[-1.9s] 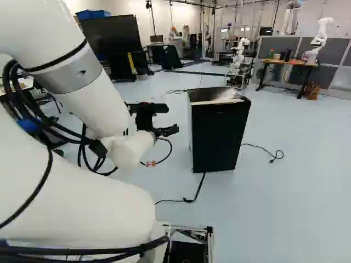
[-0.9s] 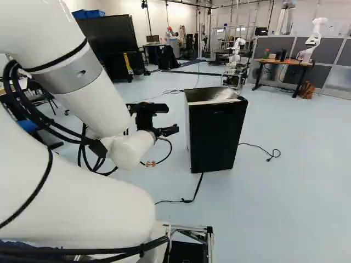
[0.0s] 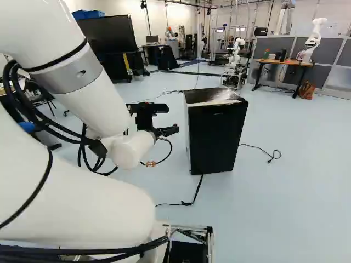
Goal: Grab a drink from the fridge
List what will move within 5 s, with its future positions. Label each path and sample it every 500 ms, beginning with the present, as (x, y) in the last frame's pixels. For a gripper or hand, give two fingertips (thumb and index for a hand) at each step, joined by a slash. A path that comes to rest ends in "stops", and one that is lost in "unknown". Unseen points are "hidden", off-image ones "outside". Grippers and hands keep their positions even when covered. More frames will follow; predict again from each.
black mini fridge door: (215, 138) (216, 141) (219, 144) (215, 144) stops
black gripper with orange fingertips: (178, 127)/(149, 118) (178, 127)/(149, 118) (178, 127)/(149, 118) (178, 127)/(149, 118) (178, 126)/(149, 118) (176, 124)/(148, 115) (173, 121)/(146, 112) (169, 121)/(144, 113) (165, 123)/(140, 113) (163, 125)/(139, 115) (164, 126)/(144, 117)

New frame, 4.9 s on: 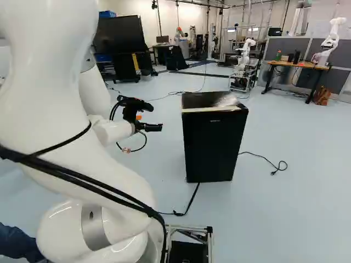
black gripper with orange fingertips: (162, 125)/(142, 117) (168, 130)/(150, 120) (173, 132)/(158, 121) (178, 134)/(165, 122) (180, 133)/(168, 122) (183, 131)/(172, 120) (187, 129)/(176, 118) (190, 128)/(178, 115) (193, 128)/(181, 115) (193, 130)/(182, 117) (193, 131)/(182, 118)

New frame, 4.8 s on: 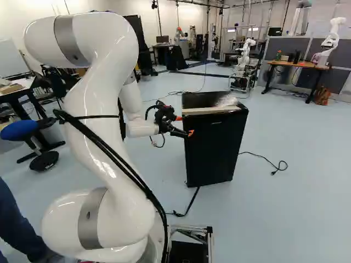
black mini fridge door: (213, 147) (213, 148) (213, 148) (214, 150) (220, 154) (227, 158) (232, 160) stops
black gripper with orange fingertips: (194, 131)/(183, 118) (193, 130)/(181, 118) (192, 130)/(180, 118) (198, 135)/(187, 120) (205, 149)/(195, 129) (211, 159)/(205, 138) (216, 164)/(212, 142) (212, 167)/(210, 145) (207, 165)/(203, 144) (206, 159)/(202, 138) (210, 154)/(207, 133)

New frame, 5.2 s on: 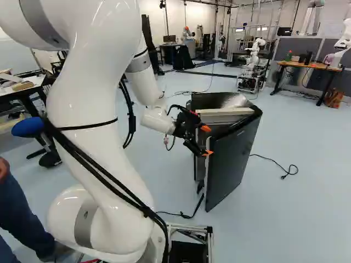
black mini fridge door: (230, 160) (232, 161) (241, 166) (253, 170) (259, 171) (261, 171) (263, 171) (266, 172) (271, 172) (274, 172) (274, 172)
black gripper with orange fingertips: (213, 152)/(211, 130) (220, 159)/(223, 135) (228, 167)/(235, 144) (233, 165)/(238, 141) (242, 162)/(246, 138) (255, 159)/(258, 135) (268, 157)/(269, 132) (280, 157)/(281, 132) (290, 159)/(292, 133) (295, 161)/(298, 135) (289, 163)/(291, 136)

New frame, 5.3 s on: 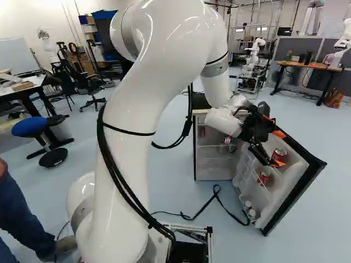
black gripper with orange fingertips: (286, 164)/(286, 137) (283, 155)/(276, 129) (281, 147)/(268, 123) (280, 141)/(264, 118) (275, 138)/(257, 117) (265, 135)/(245, 118) (255, 132)/(233, 120) (246, 131)/(223, 122) (239, 134)/(217, 126) (235, 134)/(213, 127) (231, 133)/(211, 127)
human hand: (2, 167)/(1, 179) (2, 167)/(1, 178) (2, 167)/(1, 179) (2, 168)/(1, 181) (2, 172)/(0, 184) (1, 180)/(0, 190) (1, 188)/(0, 195) (1, 193)/(0, 198) outside outside outside

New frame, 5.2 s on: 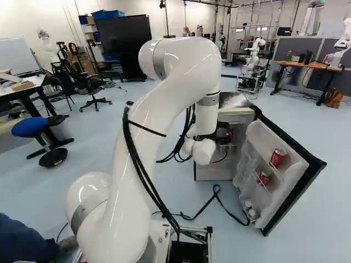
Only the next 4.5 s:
black gripper with orange fingertips: (229, 133)/(210, 128) (228, 135)/(209, 130) (228, 137)/(209, 132) (228, 139)/(210, 135) (228, 139)/(211, 135) (230, 138)/(213, 134) (231, 138)/(214, 134) (232, 138)/(216, 134) (234, 138)/(219, 134) (235, 138)/(220, 134)
human hand: outside (1, 197)/(0, 203) (3, 185)/(1, 195) (3, 182)/(1, 193) (2, 184)/(1, 194) (2, 184)/(0, 192) (1, 184)/(0, 190) stops

